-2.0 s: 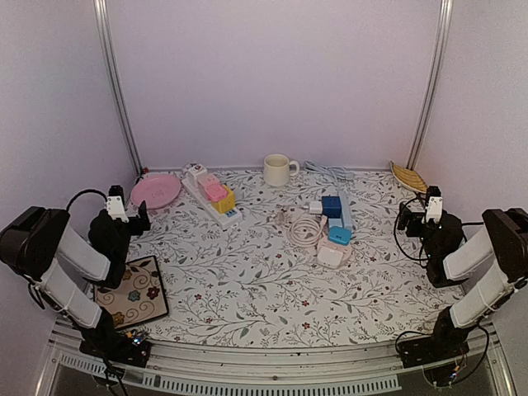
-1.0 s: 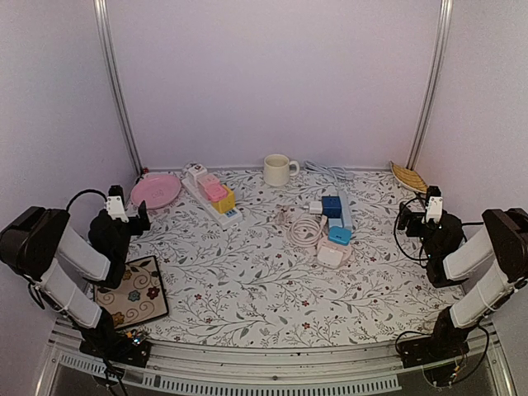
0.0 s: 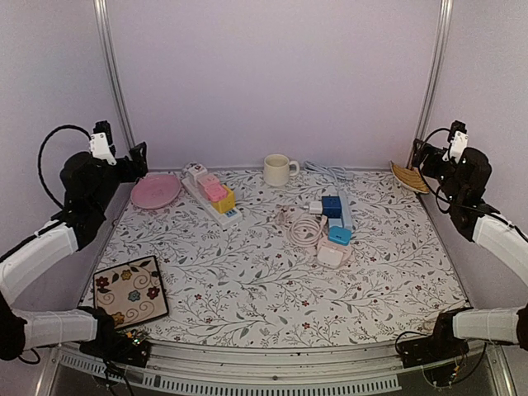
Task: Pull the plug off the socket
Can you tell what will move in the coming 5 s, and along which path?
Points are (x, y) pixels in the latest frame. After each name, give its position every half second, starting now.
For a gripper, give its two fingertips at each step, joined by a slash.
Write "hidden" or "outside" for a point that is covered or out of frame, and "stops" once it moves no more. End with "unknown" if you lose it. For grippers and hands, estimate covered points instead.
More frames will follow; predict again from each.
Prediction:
round pink socket: (334, 252) (334, 252) (334, 252) (331, 252) (309, 257) (273, 260) (275, 261) (275, 261) (269, 260) (265, 260) (264, 261)
bright blue square plug: (339, 235) (339, 235) (339, 235) (336, 237) (320, 245) (288, 253) (291, 254) (291, 254) (286, 254) (280, 253) (278, 253)
white square plug: (330, 257) (330, 257) (330, 257) (326, 257) (300, 258) (256, 252) (259, 252) (259, 252) (254, 251) (250, 251) (248, 252)
coiled pink cord: (305, 231) (305, 231) (305, 231) (304, 231) (296, 231) (287, 233) (286, 233) (285, 233) (284, 233) stops
robot's left gripper: (115, 150)/(145, 146) (122, 174)/(146, 161) (166, 213)/(191, 207) (179, 233)/(204, 235) (177, 234)/(202, 237) (178, 232)/(204, 235) (183, 234)/(207, 237) (188, 237)/(211, 241) (201, 245)/(219, 248) (221, 260)/(236, 253) (232, 256)/(243, 247)
robot's right gripper: (414, 141)/(441, 150) (401, 160)/(423, 173) (347, 210)/(372, 216) (330, 237)/(355, 241) (301, 255)/(327, 257) (259, 268)/(287, 268) (286, 246)/(312, 251) (282, 248)/(302, 255) (282, 250)/(291, 255) (281, 251)/(286, 255) (277, 249)/(282, 254)

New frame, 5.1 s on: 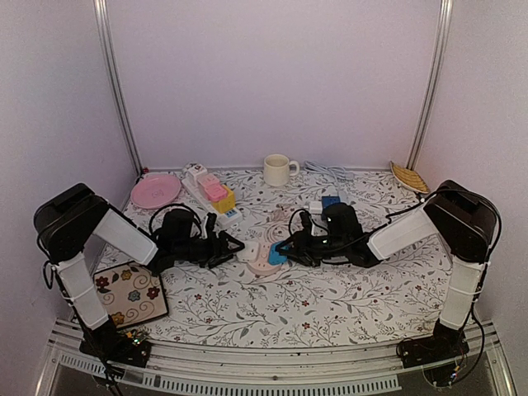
round pink socket: (264, 261) (262, 262) (249, 291) (250, 294) (251, 294) (254, 296) (258, 297) (263, 298) (261, 299) (255, 301) (255, 301)
bright blue square plug: (278, 253) (277, 255) (264, 282) (265, 285) (266, 285) (266, 284) (266, 281) (267, 275) (307, 265) (360, 260) (366, 270)
white square plug: (248, 252) (246, 254) (230, 285) (232, 287) (233, 287) (237, 288) (241, 288) (246, 289) (244, 290) (238, 294) (238, 294)
coiled pink cord: (280, 233) (277, 235) (260, 258) (261, 261) (263, 262) (267, 263) (273, 264) (278, 266) (278, 267) stops
robot's left gripper: (233, 255)/(244, 246) (227, 262)/(240, 254) (218, 274)/(235, 272) (216, 286)/(235, 287) (221, 289)/(237, 287) (228, 289)/(237, 286) (232, 289)/(241, 286) (239, 291)/(248, 288) (238, 292)/(247, 289) (232, 294)/(241, 291) (231, 294)/(241, 291)
robot's right gripper: (276, 249)/(282, 255) (276, 257)/(279, 259) (265, 283)/(268, 285) (265, 287)/(268, 289) (266, 288)/(268, 290) (266, 288)/(268, 291) (268, 290)/(270, 292) (265, 279)/(266, 281) (301, 264)/(302, 266) (362, 259)/(365, 261) (365, 265)/(375, 275)

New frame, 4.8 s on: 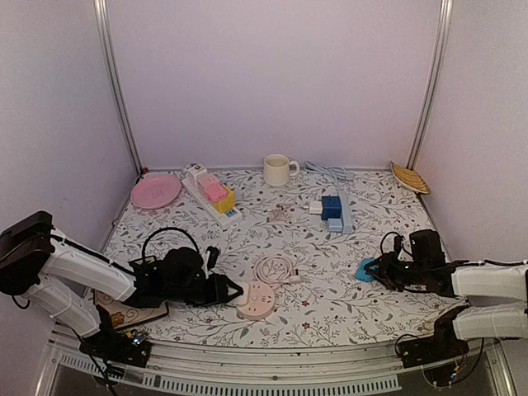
round pink socket: (255, 301) (255, 301) (255, 301) (255, 302) (254, 306) (255, 307) (259, 308) (261, 310) (259, 310) stops
robot's left gripper: (231, 294)/(241, 291) (230, 295)/(241, 292) (229, 295)/(241, 292) (231, 297)/(241, 294) (230, 301)/(241, 298) (228, 306)/(240, 304) (235, 305)/(240, 303) (241, 302)/(244, 301) (237, 301)/(240, 300) stops
robot's right gripper: (365, 267)/(372, 274) (367, 254)/(381, 267) (330, 271)/(343, 278) (284, 289)/(286, 290) (264, 296)/(265, 297) (262, 305)/(263, 306) (259, 305)/(260, 305) (258, 307)/(259, 307) stops

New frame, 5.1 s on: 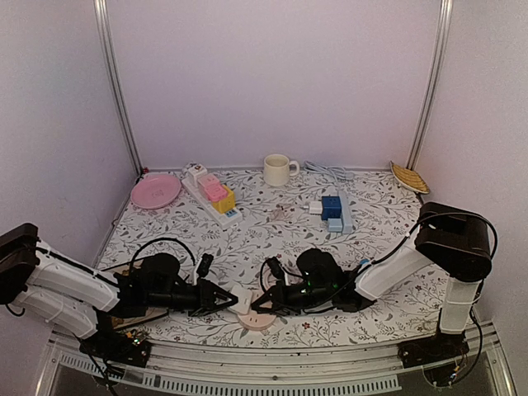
white square plug: (240, 300) (242, 300) (242, 269) (217, 262) (204, 273) (203, 279) stops
robot's left gripper: (235, 302)/(237, 300) (237, 302)/(239, 300) (243, 273)/(243, 271) (206, 252)/(209, 251) (199, 280)/(202, 278) (194, 286)/(203, 280) (181, 281)/(198, 272) (194, 270)/(213, 265) (201, 271)/(225, 267) (204, 268)/(228, 264) (204, 266)/(227, 262)
robot's right gripper: (255, 307)/(255, 307) (256, 307)/(256, 307) (254, 304)/(255, 304) (264, 296)/(265, 296) (279, 266)/(281, 267) (287, 259)/(292, 260) (286, 259)/(300, 261) (301, 243)/(324, 250) (344, 209)/(370, 220) (336, 201)/(358, 206) (337, 213)/(349, 215)

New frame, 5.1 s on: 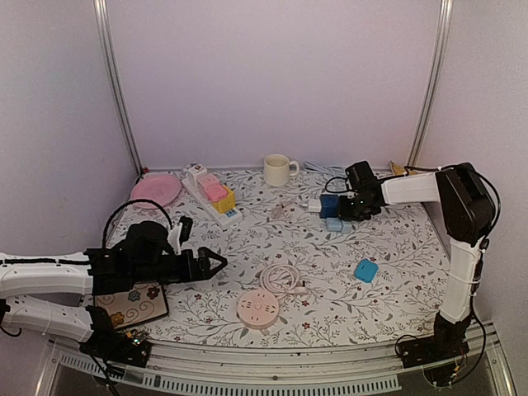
round pink socket: (258, 309) (258, 309) (257, 309) (250, 311) stops
pale blue power strip: (344, 211) (342, 233) (315, 259) (309, 265) (308, 268) (312, 268) (317, 270) (319, 272) (318, 272) (315, 273) (328, 264)
dark blue cube adapter: (329, 206) (328, 226) (301, 251) (295, 256) (294, 258) (299, 258) (303, 260) (306, 262) (304, 263) (299, 264) (311, 257)
small white charger: (314, 205) (312, 223) (284, 249) (280, 253) (279, 255) (285, 255) (289, 256) (291, 258) (287, 260) (283, 261) (266, 254)
pale blue plug: (333, 224) (332, 246) (307, 275) (300, 280) (298, 283) (302, 283) (305, 285) (308, 286) (306, 287) (303, 288) (319, 279)
robot's left gripper: (203, 267)/(227, 262) (210, 271)/(232, 265) (234, 274)/(254, 267) (259, 264)/(275, 256) (272, 258)/(279, 254) (280, 257)/(285, 254) (283, 258)/(289, 255) (285, 260)/(291, 257) (281, 263)/(287, 260) (275, 265)/(280, 261) (268, 259)/(273, 256)
robot's right gripper: (340, 214)/(347, 215) (337, 236)/(344, 238) (310, 264)/(317, 266) (302, 271)/(310, 273) (304, 272)/(312, 274) (305, 271)/(323, 274) (302, 263)/(330, 266) (299, 258)/(327, 262) (298, 261)/(325, 266) (294, 262)/(319, 268) (307, 253)/(332, 260)

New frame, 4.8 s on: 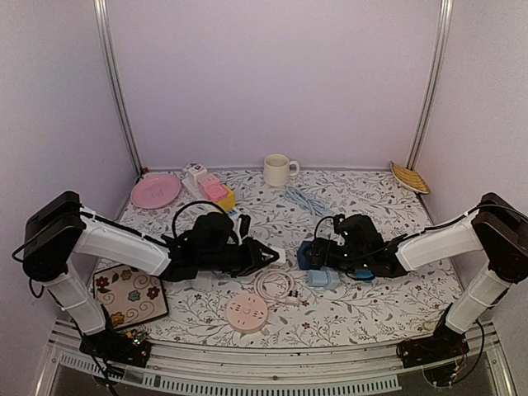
small white charger: (278, 256) (240, 251) (192, 248) (191, 254) (191, 257) (191, 260) hidden hidden hidden hidden hidden
robot's left gripper: (272, 260)/(277, 257) (233, 253)/(238, 250) (191, 246)/(197, 243) (187, 255)/(198, 248) (173, 252)/(193, 242) (172, 246)/(192, 237) (215, 260)/(236, 254) (268, 271)/(288, 268) (290, 283)/(309, 280) (303, 284)/(314, 280) (309, 287)/(317, 282)
robot's right gripper: (306, 254)/(332, 261) (310, 255)/(336, 262) (312, 258)/(339, 263) (319, 261)/(345, 266) (321, 267)/(345, 270) (323, 274)/(343, 276) (325, 274)/(334, 276) (324, 274)/(332, 276) (324, 269)/(332, 270) stops

